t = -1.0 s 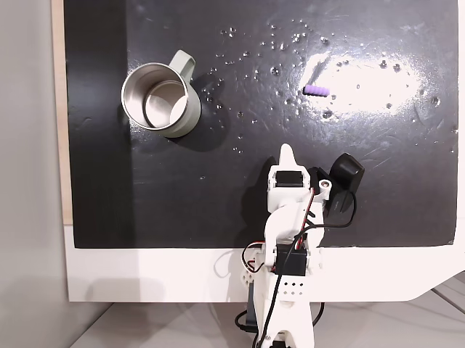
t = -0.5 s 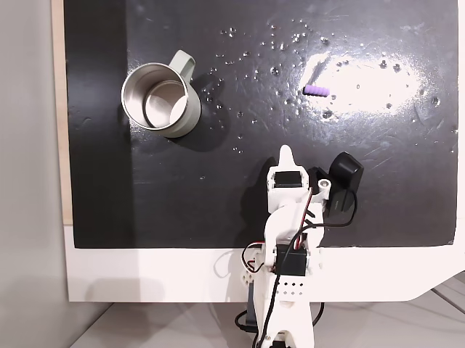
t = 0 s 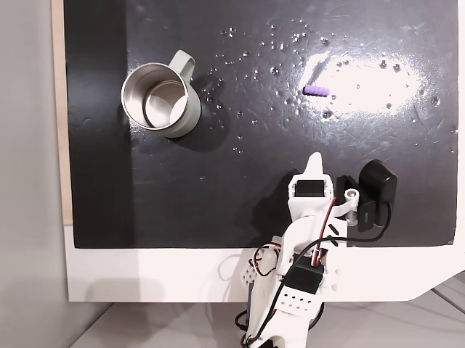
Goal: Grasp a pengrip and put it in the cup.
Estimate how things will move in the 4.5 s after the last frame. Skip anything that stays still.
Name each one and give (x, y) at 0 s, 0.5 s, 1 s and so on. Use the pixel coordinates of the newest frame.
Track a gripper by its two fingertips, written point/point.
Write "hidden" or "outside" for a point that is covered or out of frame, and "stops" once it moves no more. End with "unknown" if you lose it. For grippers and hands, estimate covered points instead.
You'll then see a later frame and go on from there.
gripper: (322, 161)/(322, 161) (354, 149)/(354, 149) (372, 105)/(372, 103) (365, 110)/(366, 108) (360, 105)/(363, 93) (319, 101)/(322, 83) (309, 108)/(312, 92) (319, 111)/(319, 111) (313, 86)/(313, 85) (219, 72)/(219, 72)

